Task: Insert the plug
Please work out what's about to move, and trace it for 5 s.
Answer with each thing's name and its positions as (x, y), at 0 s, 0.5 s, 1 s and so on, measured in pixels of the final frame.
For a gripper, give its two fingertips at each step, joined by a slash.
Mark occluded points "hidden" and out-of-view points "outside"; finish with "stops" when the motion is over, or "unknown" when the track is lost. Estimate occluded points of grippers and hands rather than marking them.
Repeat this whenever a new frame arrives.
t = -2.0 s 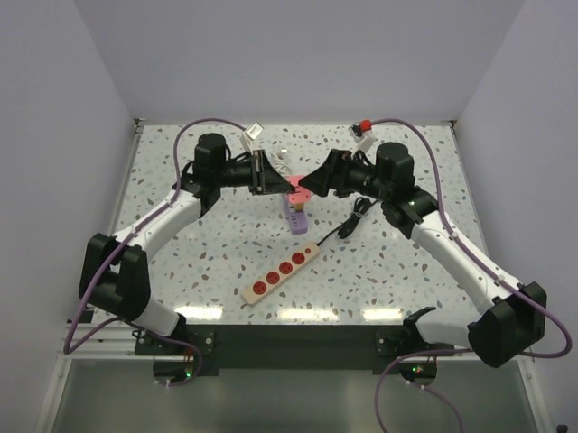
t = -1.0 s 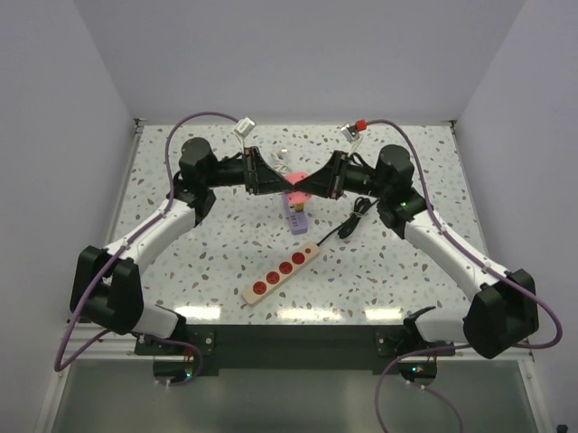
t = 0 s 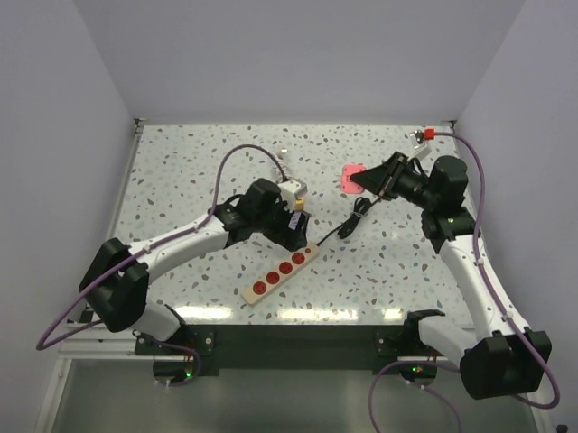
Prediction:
pink plug: (353, 179) (354, 184) (354, 185) (355, 188) (355, 194) (352, 202) (350, 206) stops
beige power strip with red sockets: (281, 273) (281, 273) (282, 272) (283, 260) (285, 246) (287, 245) (289, 244) (290, 246) (290, 246) (290, 246) (303, 248)
purple power strip with yellow adapters: (294, 208) (294, 208) (294, 208) (289, 198) (282, 185) stops
robot's left gripper: (284, 229)/(306, 243) (282, 246)/(303, 264) (296, 251)/(306, 260) (296, 244)/(309, 250) (284, 220)/(298, 222) (287, 218)/(301, 218) (287, 223)/(311, 222) (272, 220)/(299, 220) (270, 243)/(293, 248) (274, 256)/(295, 261) (293, 255)/(313, 262)
robot's right gripper: (352, 176)/(355, 177) (353, 182)/(355, 183) (353, 183)/(355, 184) (354, 185)/(357, 187) (356, 191)/(359, 192) (356, 200)/(360, 201) (346, 201)/(351, 202) (348, 197)/(352, 198) (346, 198)/(350, 200) stops

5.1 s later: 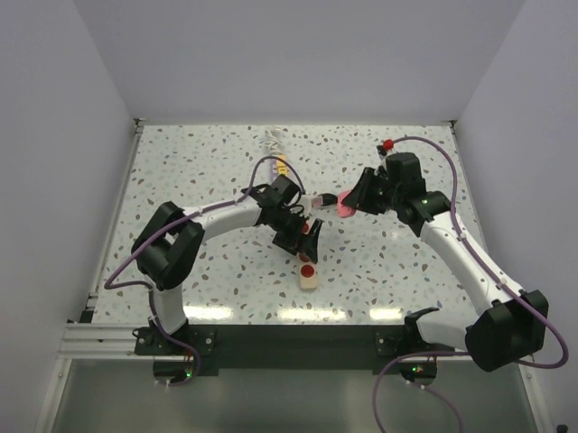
pink plug: (347, 204) (330, 203) (302, 217) (305, 221) stops
robot's left gripper: (297, 254)/(317, 261) (257, 221)/(280, 221) (236, 210)/(260, 206) (234, 210)/(259, 205) (235, 210)/(259, 205) (235, 211)/(259, 206) (235, 213)/(259, 208) (234, 216)/(257, 211) stops
robot's right gripper: (344, 201)/(349, 202) (325, 197)/(330, 198) (297, 215)/(302, 215) (302, 218)/(308, 218) (303, 218)/(308, 218) (302, 217)/(307, 217) (301, 218)/(306, 218) (300, 219)/(305, 218) (298, 221)/(303, 221) stops

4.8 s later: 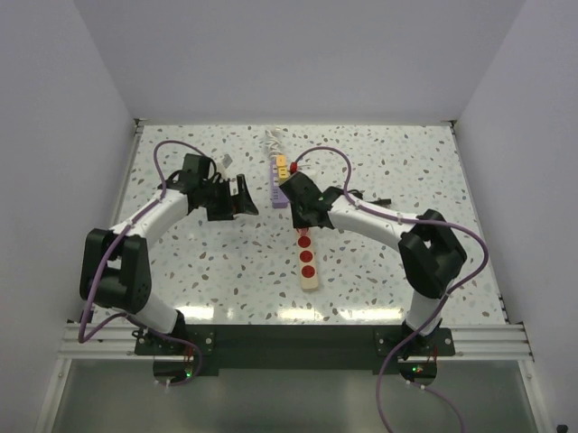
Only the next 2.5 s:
robot's left gripper: (234, 217)/(257, 212) (234, 218)/(257, 212) (234, 217)/(257, 211) (233, 217)/(256, 211) (231, 210)/(255, 205) (223, 200)/(248, 195)
robot's right gripper: (298, 223)/(303, 222) (297, 224)/(302, 223) (299, 226)/(304, 226) (296, 224)/(301, 223) (293, 239)/(310, 234) (300, 208)/(332, 207)

